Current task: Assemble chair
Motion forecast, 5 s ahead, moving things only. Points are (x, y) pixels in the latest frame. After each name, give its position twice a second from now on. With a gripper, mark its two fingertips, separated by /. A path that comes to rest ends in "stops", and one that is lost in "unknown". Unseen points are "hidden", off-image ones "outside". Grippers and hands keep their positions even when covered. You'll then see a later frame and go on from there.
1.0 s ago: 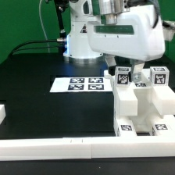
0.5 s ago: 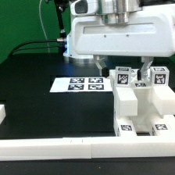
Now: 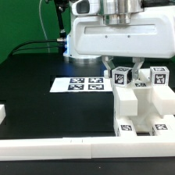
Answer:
gripper: (116, 77)/(131, 79) (122, 76)/(128, 79) (124, 77)/(125, 80) (116, 76)/(133, 81) (108, 77)/(140, 79) (117, 77)/(131, 79) (123, 76)/(128, 79) (125, 77)/(124, 80) (113, 76)/(131, 81) (111, 77)/(143, 80) (118, 79)/(130, 80)

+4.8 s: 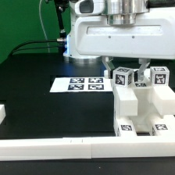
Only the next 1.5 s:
gripper: (117, 78)/(136, 80) (120, 79)/(126, 82) (124, 79)/(123, 82) (125, 74)/(125, 82)

